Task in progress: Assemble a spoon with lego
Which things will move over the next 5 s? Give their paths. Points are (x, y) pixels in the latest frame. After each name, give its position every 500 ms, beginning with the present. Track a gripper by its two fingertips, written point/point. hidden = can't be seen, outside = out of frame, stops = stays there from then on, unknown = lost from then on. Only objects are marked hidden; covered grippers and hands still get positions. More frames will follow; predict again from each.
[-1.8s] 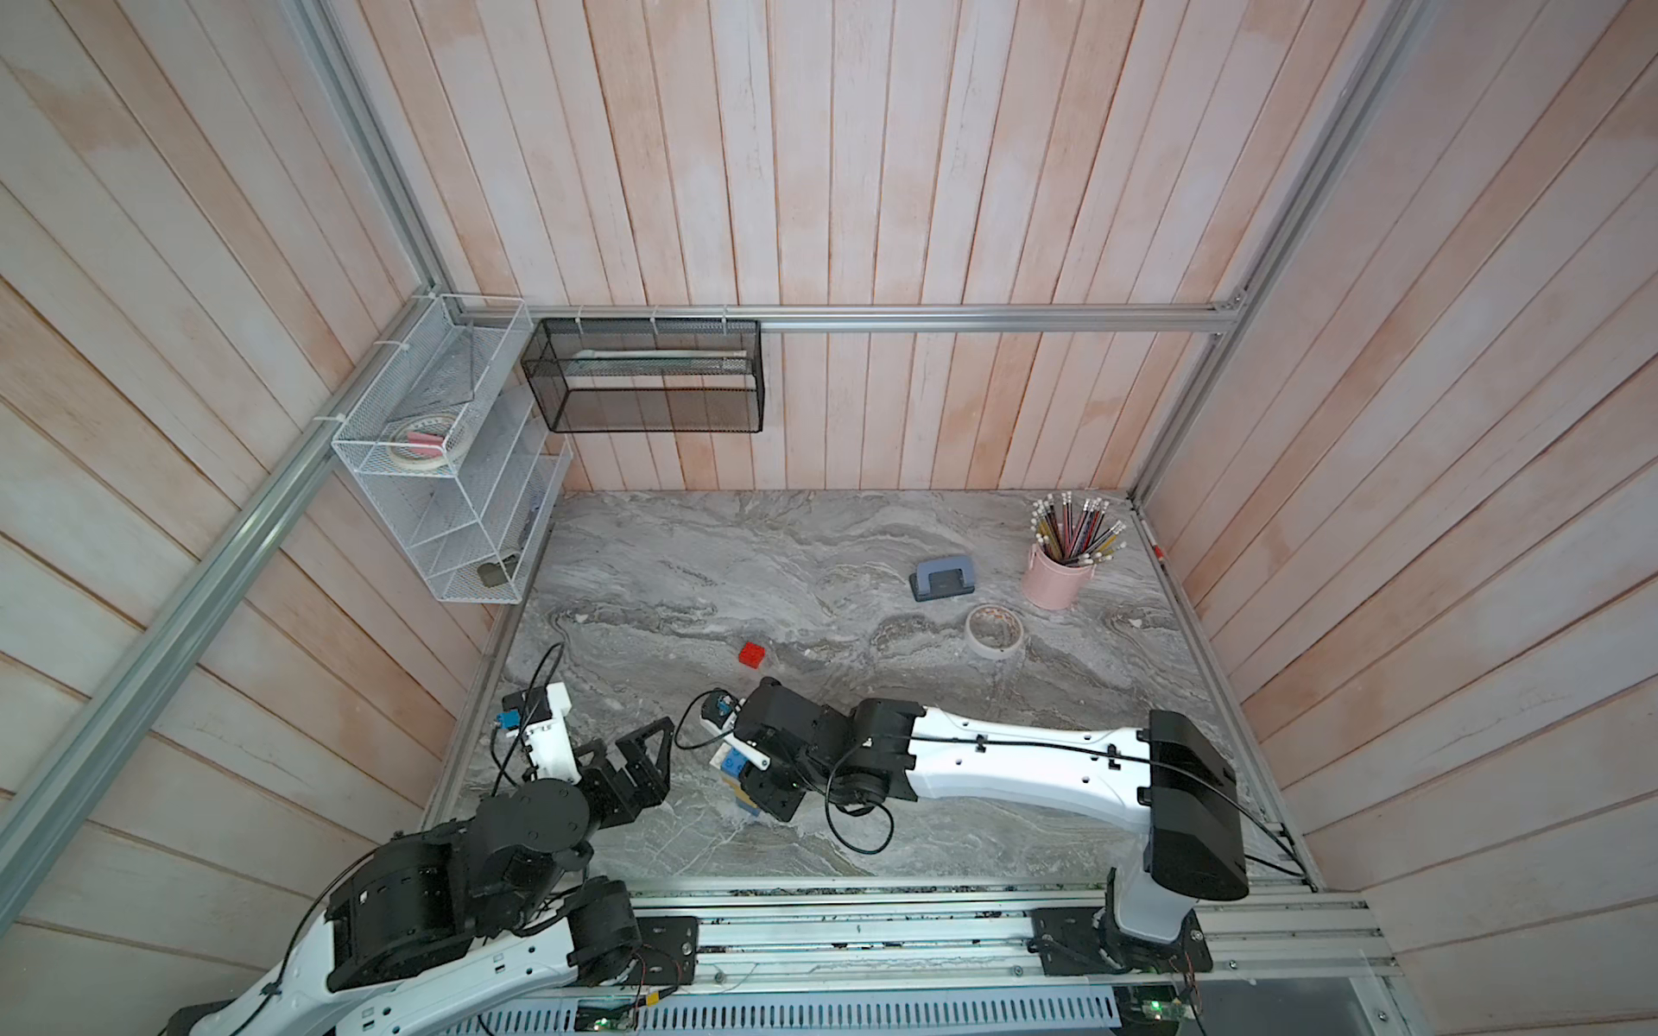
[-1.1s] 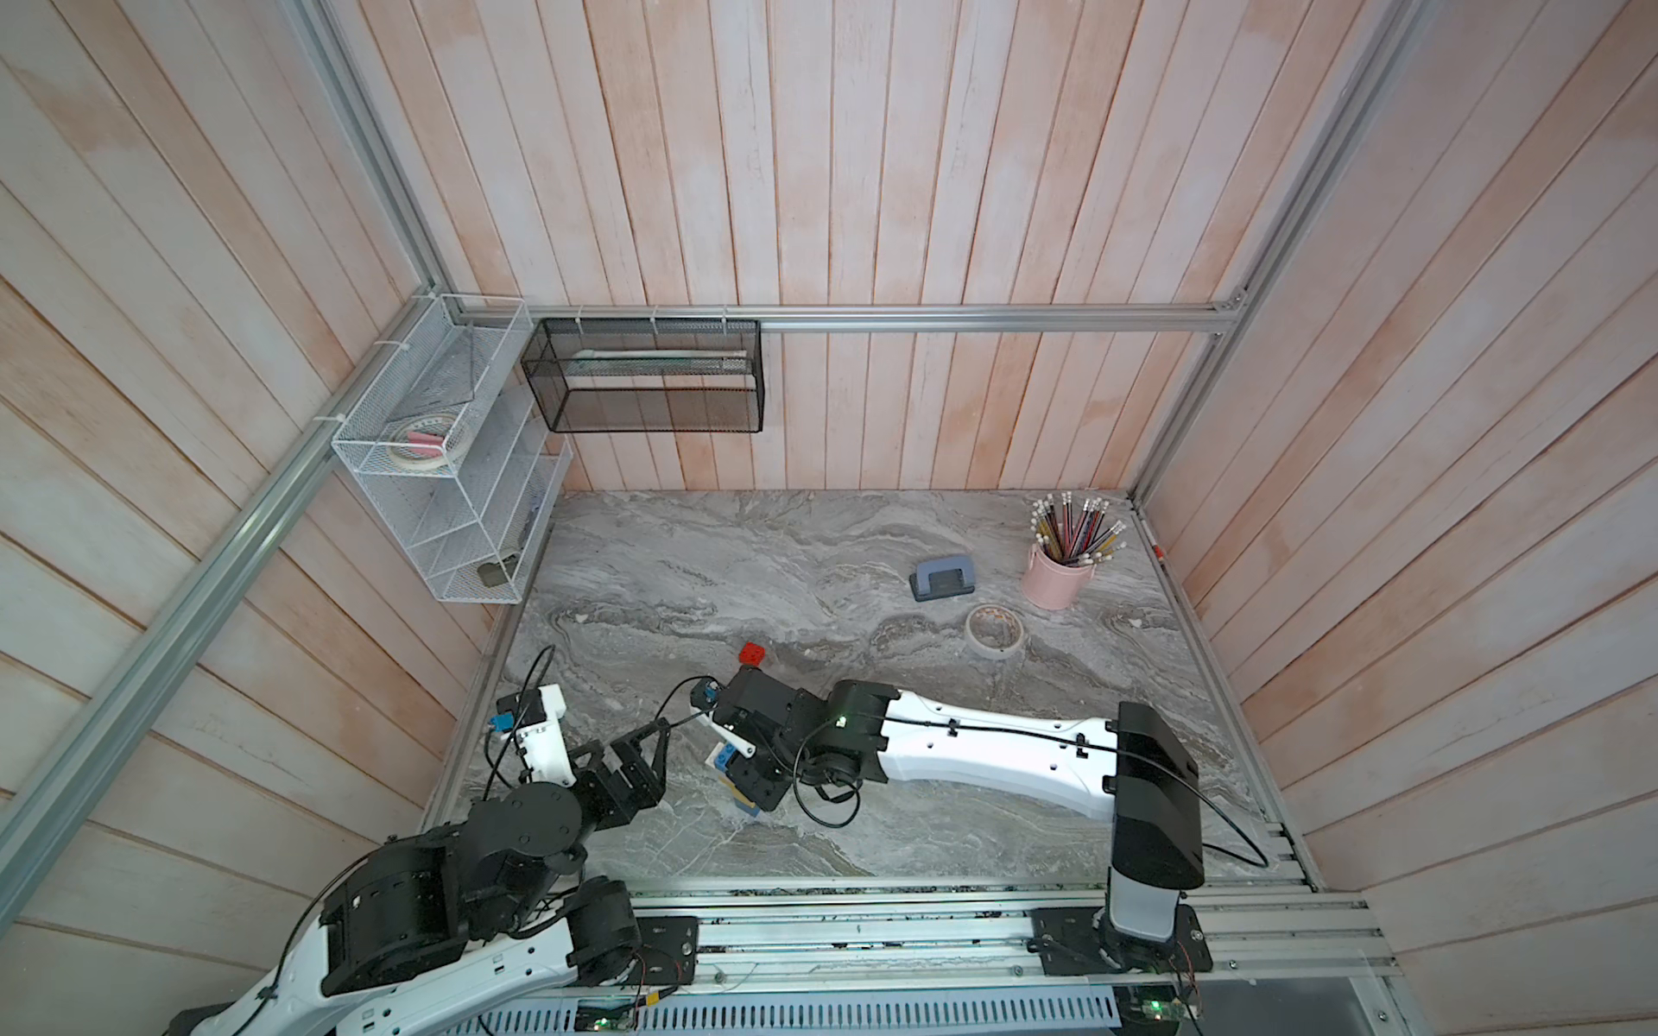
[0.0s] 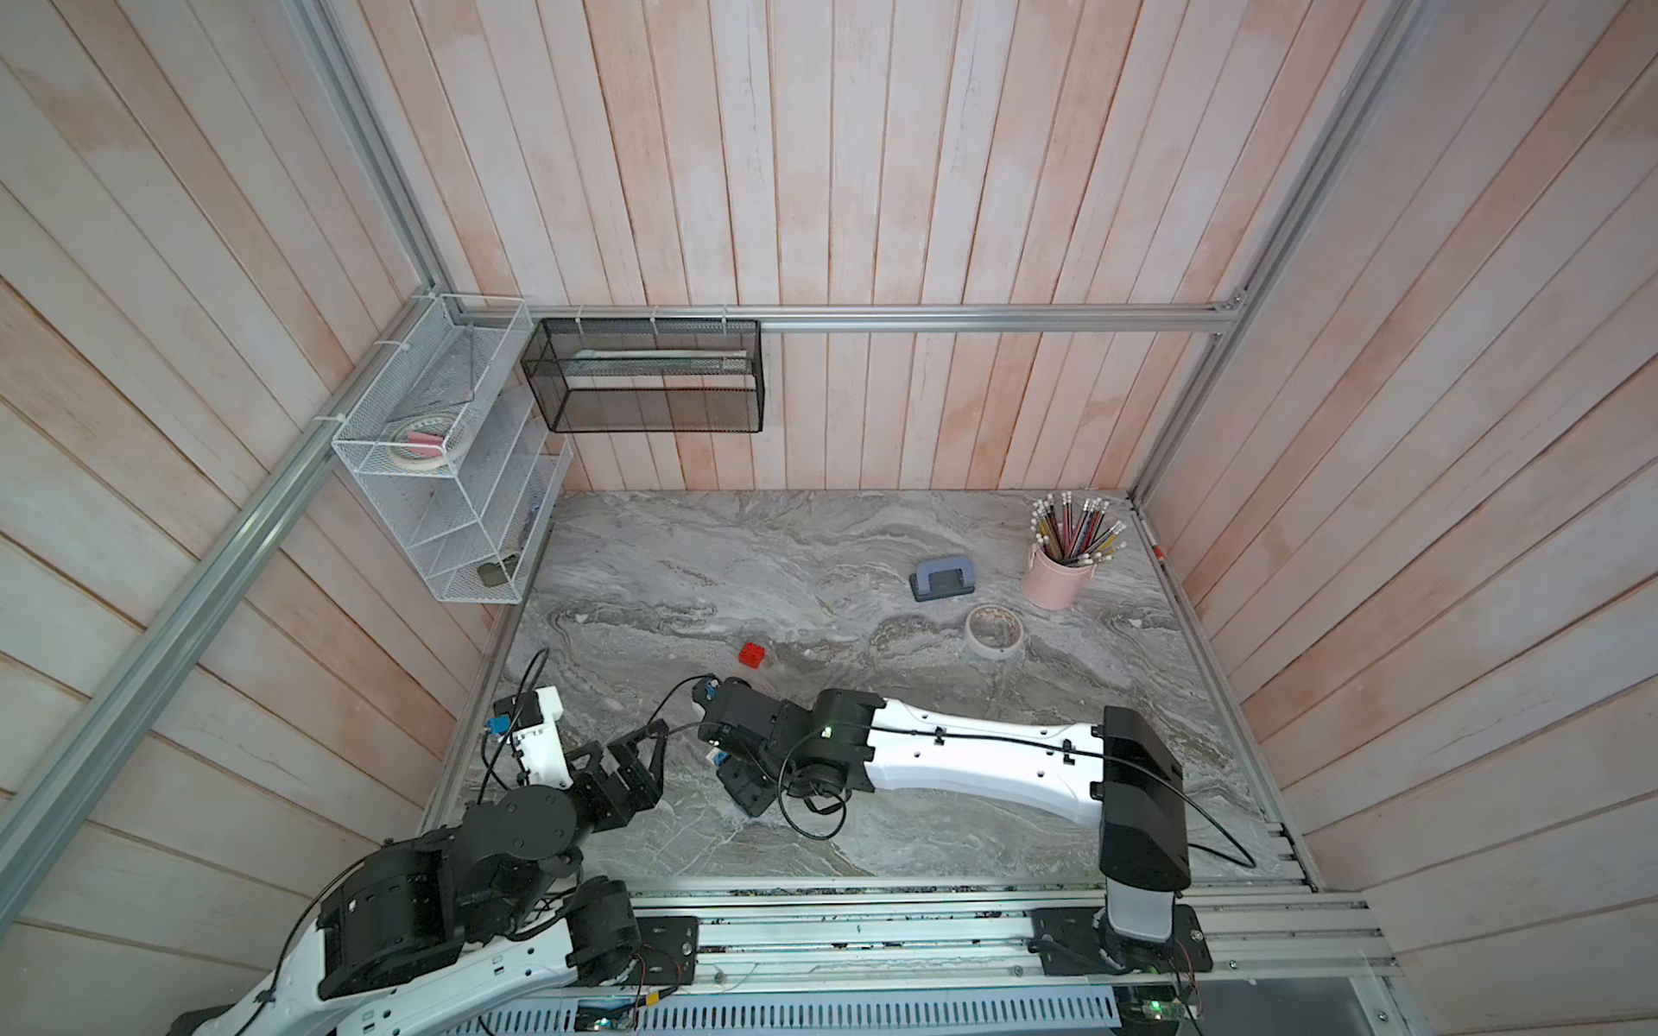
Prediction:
robot's left gripper: (602, 744)/(665, 726) (601, 745)/(664, 727) (601, 745)/(664, 727) (602, 744)/(664, 726) (603, 744)/(665, 728) (611, 743)/(676, 728) (680, 705)/(746, 686) (701, 668)/(756, 643) (697, 661)/(754, 639) (692, 665)/(749, 645) (689, 672)/(746, 652)
robot's right gripper: (734, 779)/(752, 761) (732, 777)/(749, 759) (731, 776)/(750, 759) (733, 773)/(752, 756) (730, 771)/(757, 746) (729, 751)/(772, 714) (817, 666)/(853, 643) (795, 669)/(819, 641) (749, 656)/(771, 626) (739, 663)/(758, 635) (747, 657)/(758, 641)

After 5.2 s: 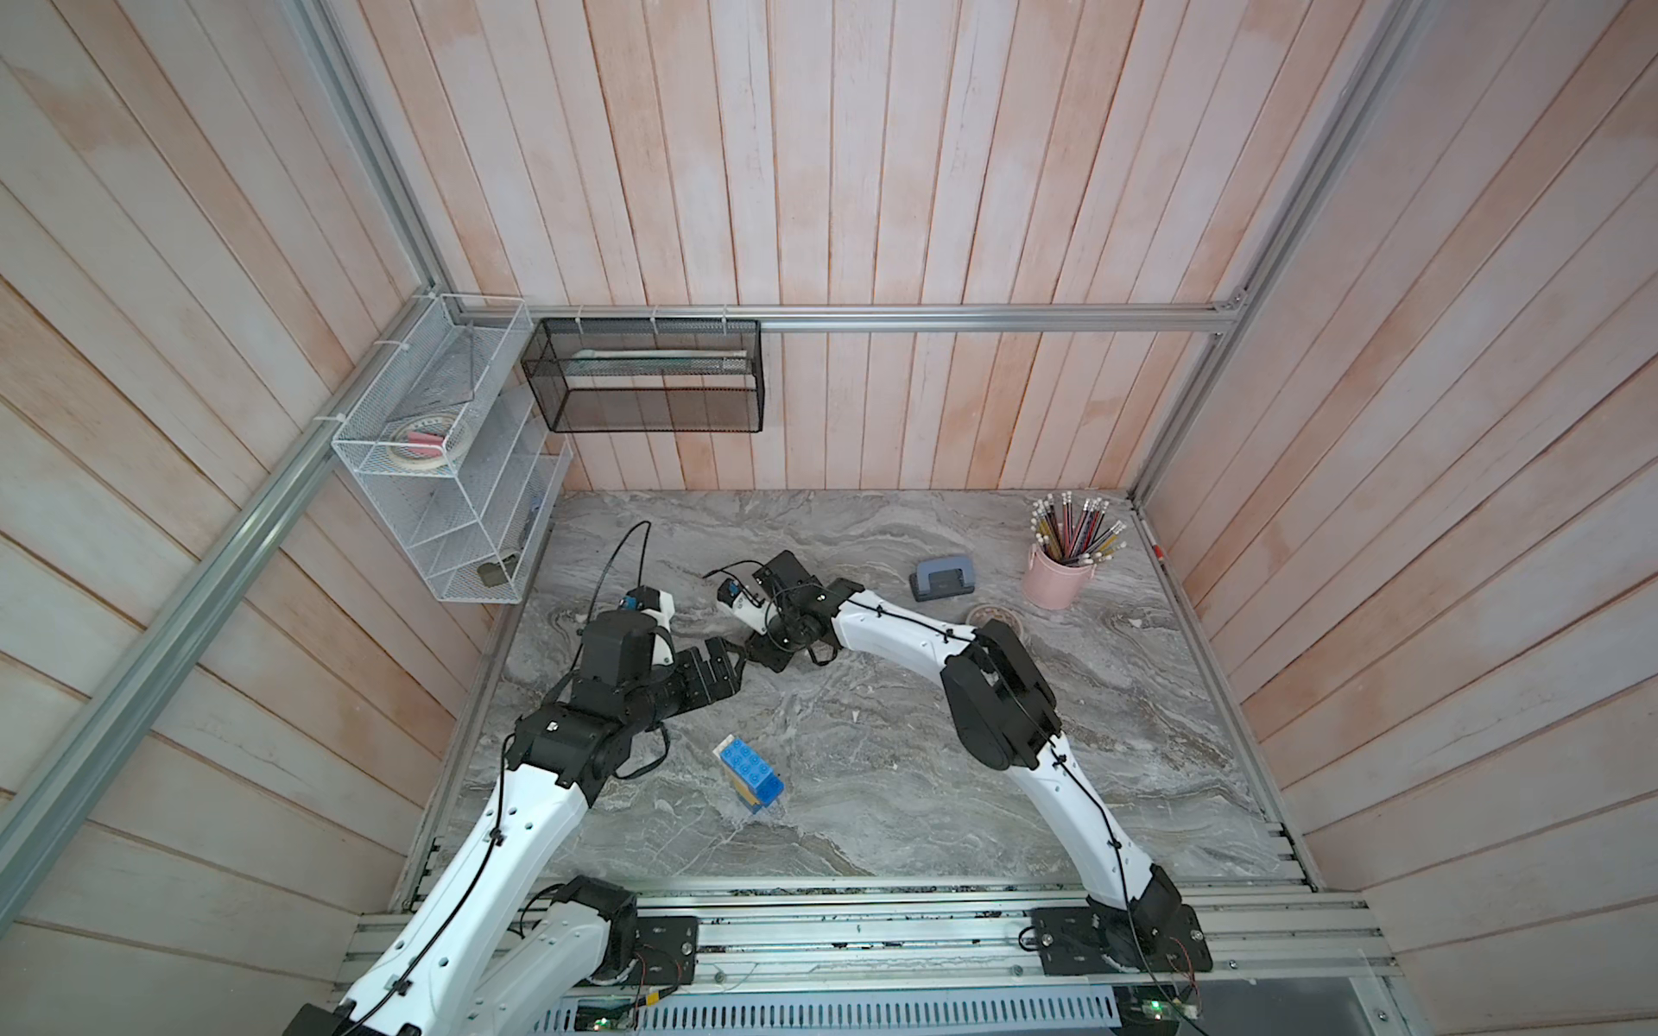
robot's left gripper: (687, 673)/(745, 654) (677, 686)/(734, 665) (668, 698)/(721, 679) (668, 699)/(721, 681) (665, 706)/(719, 685) stops
robot's right gripper: (747, 656)/(756, 642) (780, 628)/(793, 614) (760, 700)/(777, 683) (735, 752)/(754, 735) (739, 763)/(758, 746) stops

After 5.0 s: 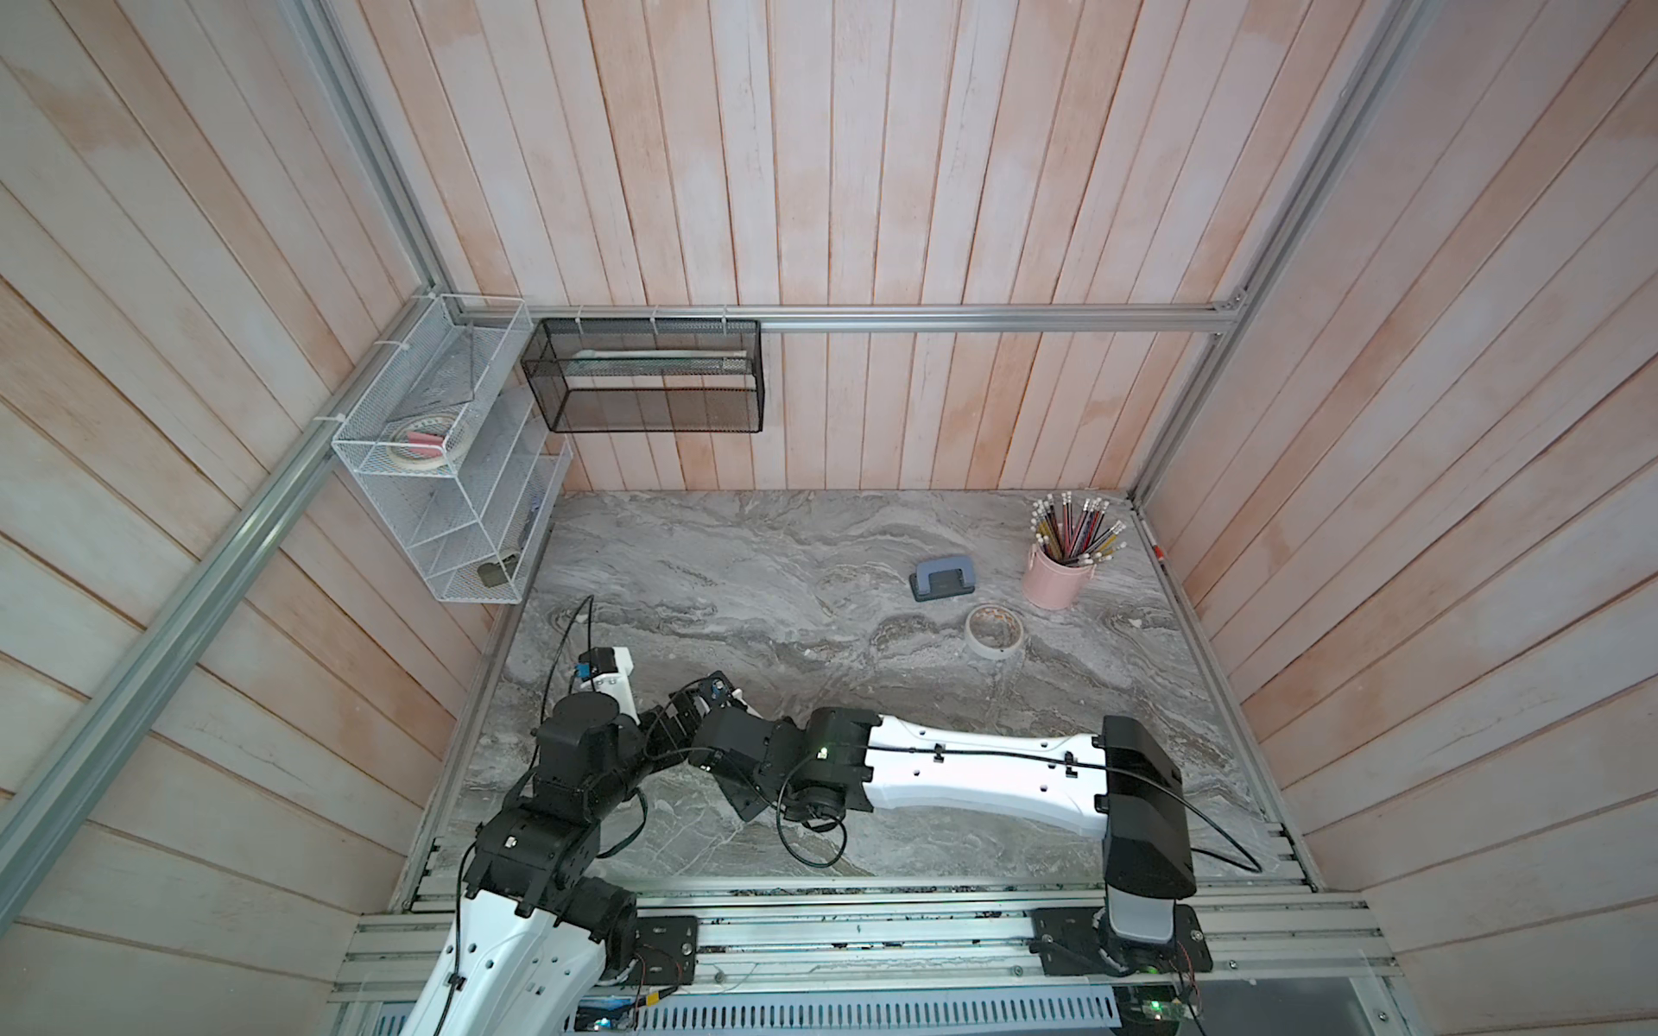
small red lego brick: hidden hidden hidden hidden hidden (868, 687) (878, 684) (858, 704) (847, 718) stops
long blue lego brick: hidden hidden hidden hidden hidden (855, 702) (860, 699) (841, 715) (834, 732) stops
blue, yellow and white lego stack: hidden hidden hidden hidden (785, 764) (819, 712) (817, 707) (802, 725) (795, 739) stops
robot's left gripper: (660, 714)/(715, 692) (660, 714)/(715, 692) (657, 720)/(713, 697) (656, 718)/(713, 696) (659, 658)/(716, 640) (667, 650)/(724, 632) (669, 649)/(725, 631) (665, 657)/(722, 639) (662, 661)/(718, 643) (657, 669)/(714, 651) (650, 684)/(708, 660)
robot's right gripper: (734, 770)/(754, 754) (733, 769)/(753, 753) (737, 775)/(765, 752) (742, 770)/(762, 754) (790, 748)/(811, 736) (857, 683)/(870, 684) (853, 682)/(858, 692) (836, 704)/(840, 719) (828, 710)/(834, 735) (862, 696)/(893, 732) (988, 638)/(1046, 660)

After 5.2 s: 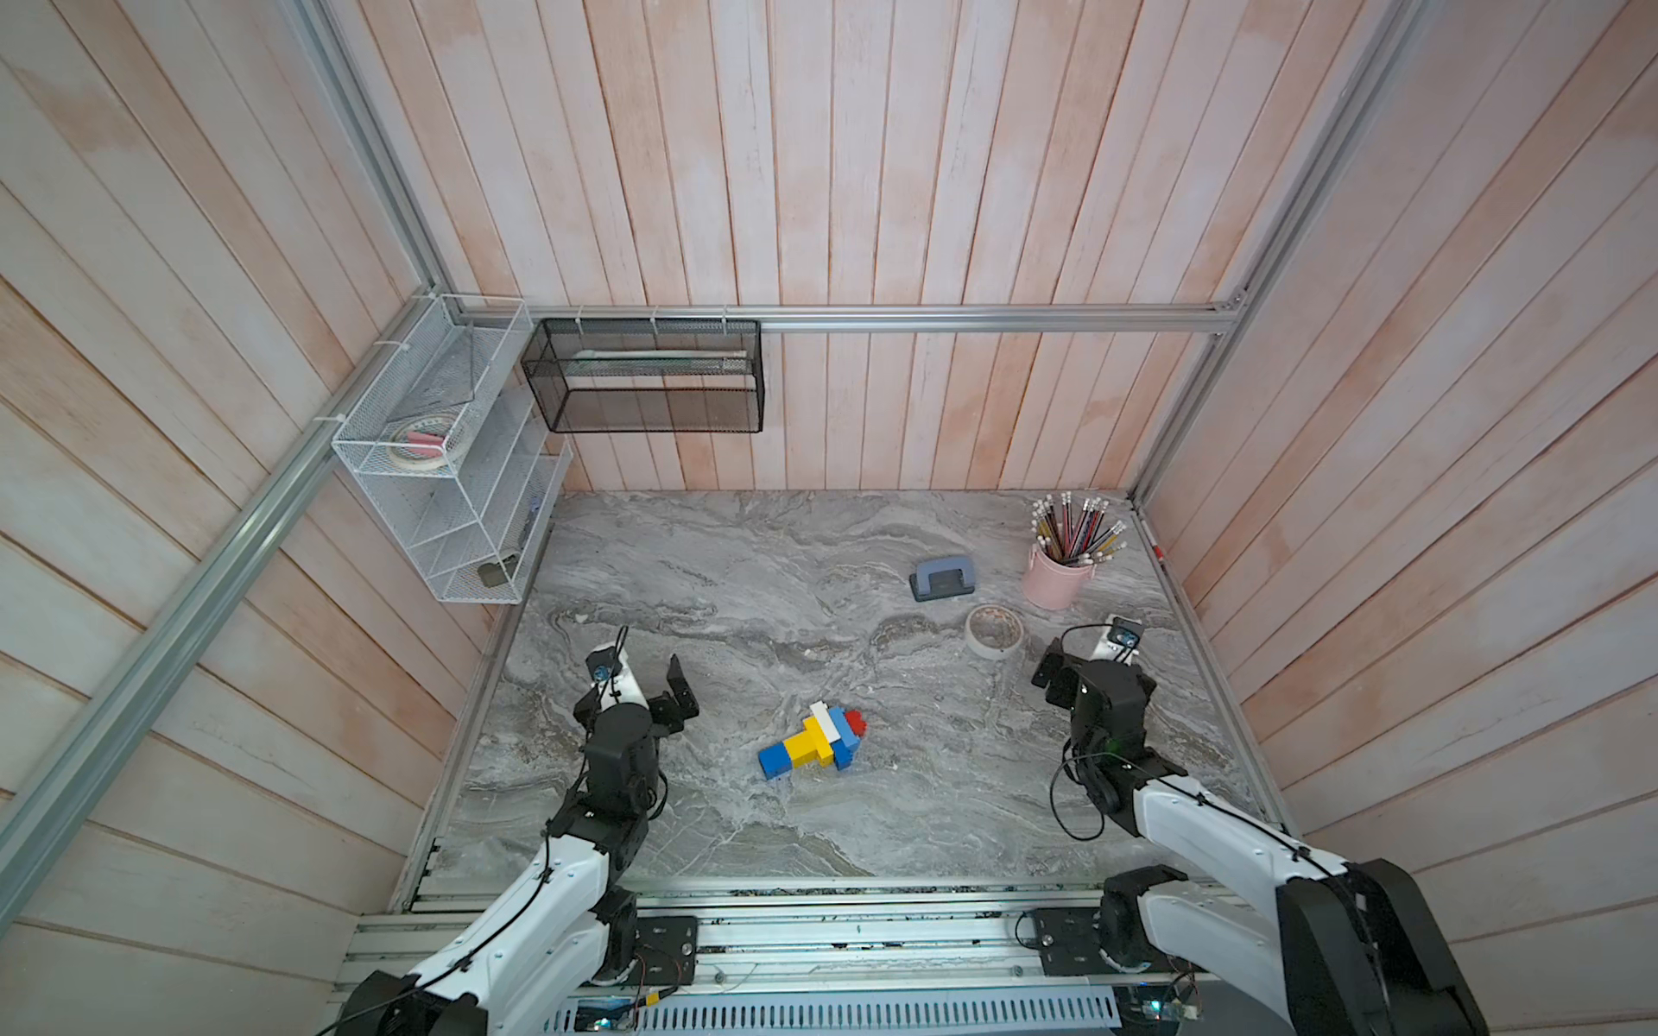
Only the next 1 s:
robot's left gripper: (608, 677)/(673, 658) (585, 652)/(649, 637) (585, 637)/(650, 624)
robot's right gripper: (1057, 642)/(1123, 663) (1076, 636)/(1143, 652) (1081, 621)/(1147, 637)

